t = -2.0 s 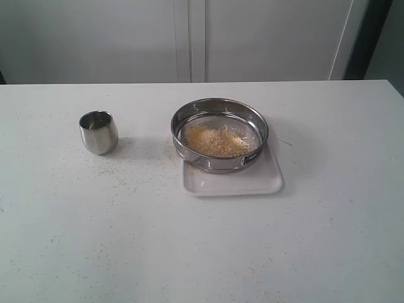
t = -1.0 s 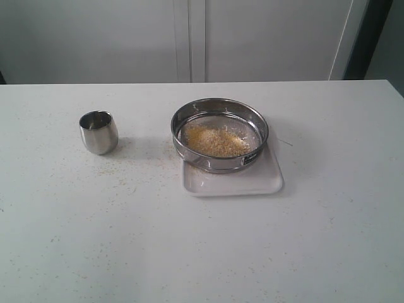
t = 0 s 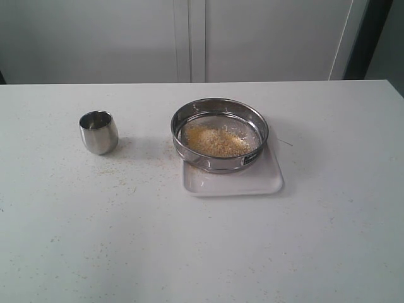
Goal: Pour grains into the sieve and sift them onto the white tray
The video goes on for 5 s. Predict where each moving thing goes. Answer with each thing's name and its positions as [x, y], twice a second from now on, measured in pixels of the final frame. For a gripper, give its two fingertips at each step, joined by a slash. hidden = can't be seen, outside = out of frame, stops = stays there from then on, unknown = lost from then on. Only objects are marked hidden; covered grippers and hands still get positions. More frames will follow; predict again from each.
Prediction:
robot's right gripper: outside outside [375, 99]/[375, 99] [319, 116]/[319, 116] [307, 116]/[307, 116] [294, 100]/[294, 100] [265, 104]/[265, 104] [254, 110]/[268, 110] [256, 125]/[270, 125] [254, 133]/[268, 133] [253, 134]/[266, 134]

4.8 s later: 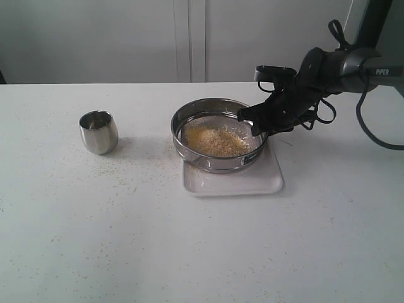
round steel sieve: [220, 134] [218, 138] [217, 141] [218, 143] [224, 141] [229, 129] [232, 126] [242, 136] [242, 140] [231, 122] [226, 116]
robot's right gripper: [253, 134]/[266, 134] [251, 135]/[262, 135] [254, 135]/[257, 135] [255, 134]/[258, 134] [264, 136]/[266, 136] [273, 133]/[276, 133] [273, 125]/[275, 125] [272, 119]/[274, 120] [275, 117]/[277, 117] [273, 128]/[276, 129] [272, 125]/[275, 126]

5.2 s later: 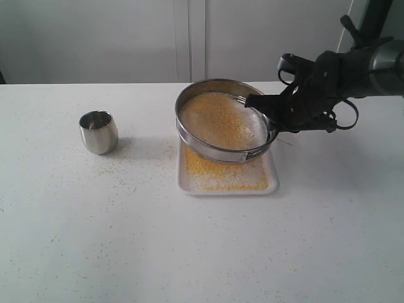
round steel sieve: [227, 121] [227, 110] [226, 109] [227, 140] [227, 113] [229, 136] [227, 130] [225, 123] [226, 129] [226, 136] [228, 120]
robot's right gripper: [270, 127]/[272, 128] [275, 132]/[278, 133] [269, 106]/[272, 107] [272, 136]/[274, 137] [269, 116]/[272, 117] [274, 136]/[277, 137] [271, 132]/[273, 133] [269, 127]/[272, 128] [269, 130]/[271, 131] [271, 137]/[274, 138] [270, 121]/[272, 122]

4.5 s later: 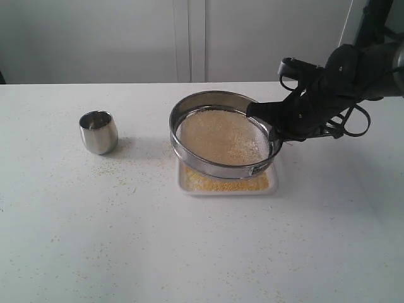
round steel sieve: [226, 136] [228, 120] [225, 122] [223, 110] [224, 119] [222, 124] [226, 138] [228, 144] [221, 113] [223, 124] [225, 130]
robot's right gripper: [271, 137]/[274, 138] [270, 121]/[272, 122] [269, 116]/[272, 117] [273, 121]/[276, 121] [266, 119]/[268, 119] [265, 132]/[268, 133] [267, 122]/[269, 123] [266, 128]/[269, 129] [270, 129]/[272, 129] [263, 112]/[265, 112] [264, 112]/[266, 112]

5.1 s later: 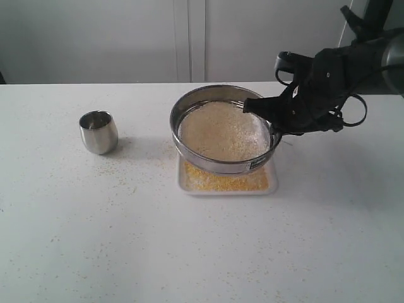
round steel sieve: [225, 130] [218, 114] [214, 131] [214, 139] [214, 140] [211, 135] [208, 144] [209, 139] [213, 128] [218, 123] [220, 120]
robot's right gripper: [272, 129]/[274, 130] [263, 116]/[265, 117] [261, 131]/[264, 131] [259, 120]/[262, 120] [262, 133]/[265, 134] [260, 141]/[263, 141] [249, 119]/[252, 119] [253, 135]/[255, 136] [263, 129]/[266, 129] [265, 124]/[268, 124] [267, 117]/[270, 118]

